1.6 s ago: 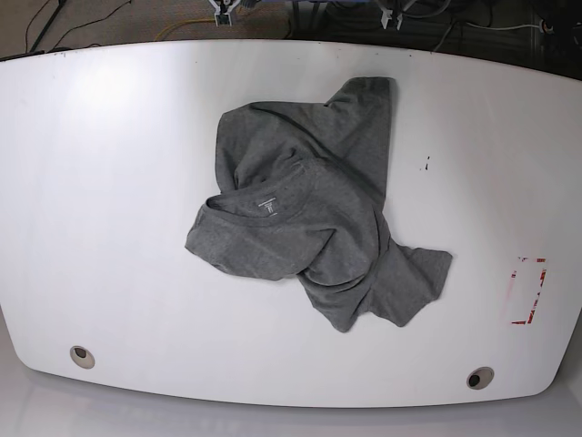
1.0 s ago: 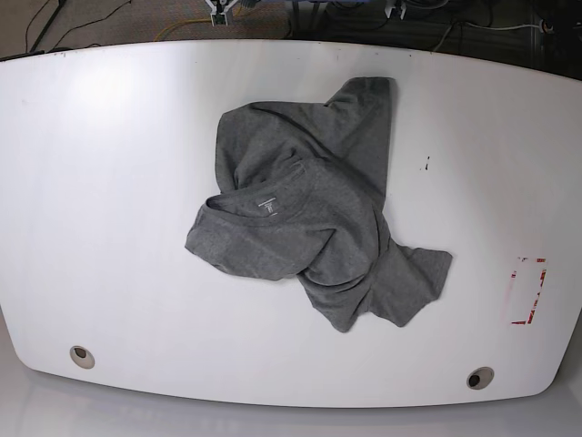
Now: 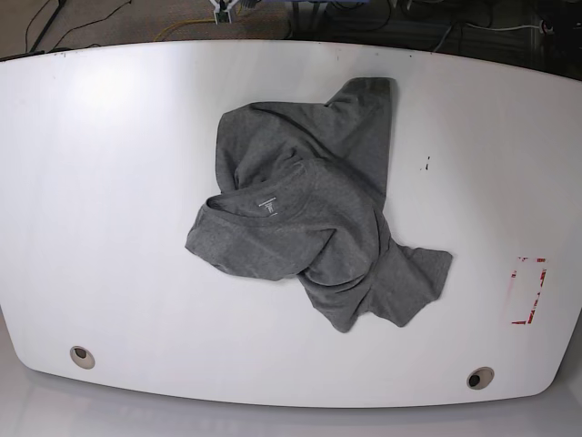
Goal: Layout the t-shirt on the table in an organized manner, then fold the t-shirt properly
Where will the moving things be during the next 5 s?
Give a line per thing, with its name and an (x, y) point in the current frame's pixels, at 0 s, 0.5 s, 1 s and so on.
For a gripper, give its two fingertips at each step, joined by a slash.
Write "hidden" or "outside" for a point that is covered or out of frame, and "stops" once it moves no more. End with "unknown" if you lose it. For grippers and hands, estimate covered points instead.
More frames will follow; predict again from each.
robot's left gripper: outside outside outside outside outside outside outside (464, 4)/outside (497, 43)/(482, 40) (507, 90)/(490, 88) (507, 122)/(477, 115)
robot's right gripper: (251, 4)/(244, 4) (254, 8)/(248, 8) (251, 10)/(247, 10) (241, 5)/(238, 5) outside outside outside outside (184, 41)/(180, 42) (185, 98)/(180, 99) (222, 143)/(181, 148)

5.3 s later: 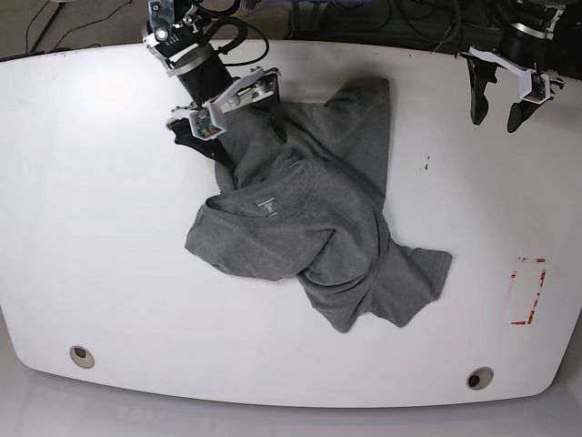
robot's left gripper: (510, 131)/(479, 124) (510, 129)/(480, 120) (524, 128)/(493, 119) (527, 128)/(496, 119) (525, 128)/(495, 119) (524, 129)/(494, 120) (489, 117)/(460, 106) (479, 116)/(451, 104) stops
robot's right gripper: (287, 145)/(238, 166) (323, 165)/(286, 193) (332, 173)/(300, 200) (328, 171)/(296, 197) (322, 167)/(302, 183) (318, 185)/(314, 189) (326, 203)/(322, 206) (327, 202)/(323, 206) (326, 186)/(314, 195) (335, 183)/(315, 199) (327, 196)/(325, 198)

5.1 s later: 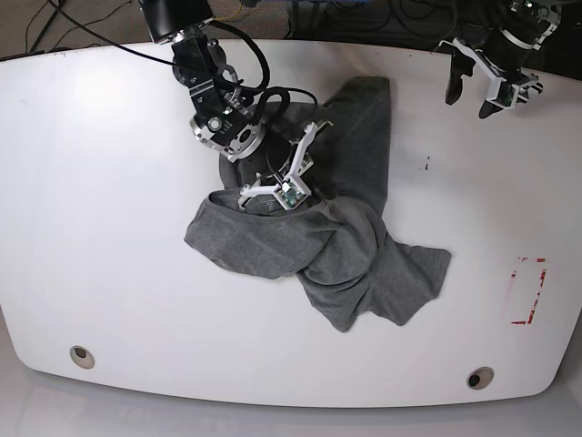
gray t-shirt: (318, 207) (318, 206) (316, 205) (315, 204) (315, 202) (315, 202) (326, 198) (355, 189) (364, 230) (356, 304) (350, 341)
robot's left gripper: (476, 118)/(448, 105) (427, 111)/(400, 96) (419, 107)/(392, 95) (397, 114)/(371, 102) (365, 105)/(348, 95) (361, 102)/(359, 101) (430, 122)/(429, 121) (496, 178)/(495, 178) (547, 260)/(545, 259) outside outside
robot's right gripper: (325, 203)/(323, 204) (320, 228)/(317, 230) (317, 231)/(315, 233) (317, 229)/(315, 231) (317, 229)/(315, 231) (317, 229)/(315, 231) (289, 265)/(287, 266) (261, 306)/(259, 308) (221, 360)/(219, 361) (163, 416)/(161, 416) (110, 429)/(107, 429)

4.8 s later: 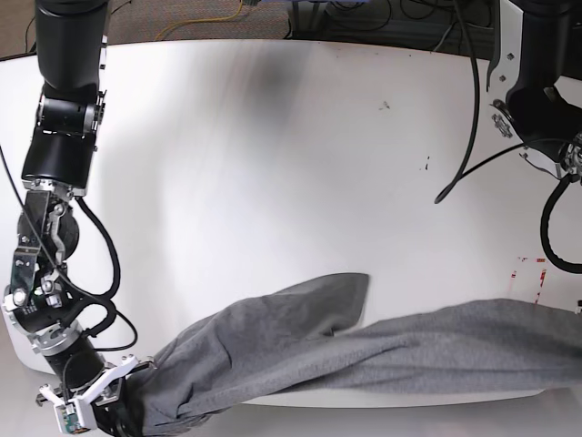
gray t-shirt: (350, 351) (350, 327) (342, 263) (341, 215) (352, 193) (358, 179) (359, 175) stops
robot's left gripper: outside outside (564, 235)/(563, 235) (565, 172)/(563, 171) (572, 135)/(570, 135) (576, 118)/(563, 114) outside/(553, 112) outside/(561, 139) outside/(570, 153) stops
robot's right gripper: outside (106, 367)/(103, 367) (137, 248)/(135, 248) (150, 185)/(148, 186) (157, 154)/(155, 154) (173, 128)/(151, 131) (180, 133)/(152, 138) (216, 172)/(187, 184) (238, 164)/(210, 180) (239, 171)/(221, 181) (234, 173)/(228, 177)

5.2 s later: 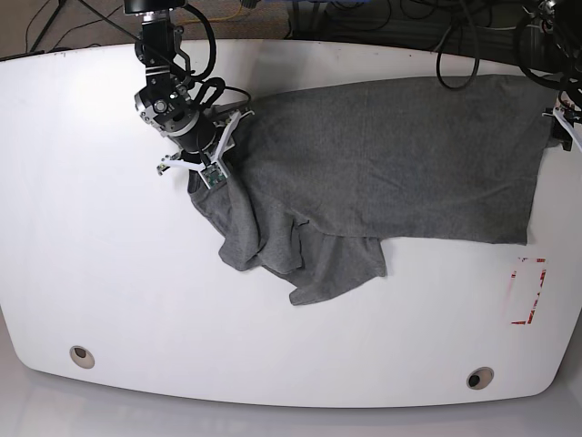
robot's left gripper: outside/(567, 154) outside/(559, 161) outside/(557, 166) outside/(557, 166) outside/(557, 165) outside/(557, 165) outside/(555, 167) outside/(554, 167) outside/(554, 167) outside/(562, 186) (575, 215)/(546, 214)
robot's right gripper: (234, 174)/(228, 178) (231, 181)/(229, 183) (239, 175)/(222, 185) (245, 174)/(223, 186) (245, 183)/(229, 191) (238, 189)/(237, 190) (236, 187)/(235, 188) (242, 183)/(228, 190) (236, 187)/(235, 187) (235, 195)/(234, 196) (236, 191)/(235, 191)

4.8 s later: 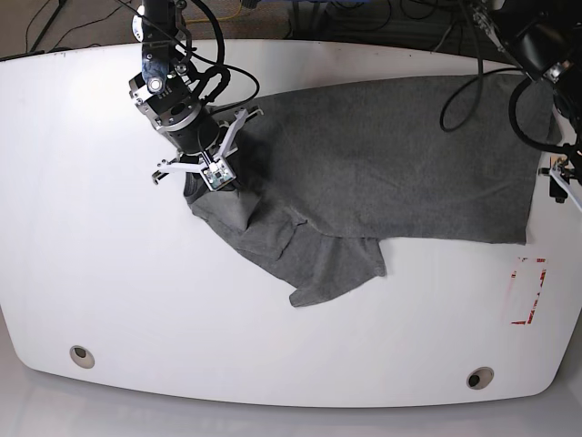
gray t-shirt: (361, 173) (361, 173) (361, 173) (361, 173) (361, 173) (361, 173) (361, 173) (368, 180) (379, 192) (391, 204) (385, 309)
robot's left gripper: outside/(559, 204) (545, 227)/(518, 227) (524, 234)/(500, 235) (548, 242)/(523, 242) (536, 242)/(510, 241) (529, 234)/(504, 234) (520, 236)/(495, 234) (501, 238)/(500, 238) (516, 242)/(515, 242) (546, 286)/(545, 286) outside
robot's right gripper: (236, 189)/(235, 190) (239, 193)/(238, 194) (246, 193)/(245, 194) (248, 194)/(247, 195) (248, 198)/(247, 198) (249, 198)/(248, 199) (250, 198)/(249, 199) (252, 205)/(251, 206) (237, 216)/(236, 217) (222, 271)/(221, 271) (181, 384)/(180, 384)

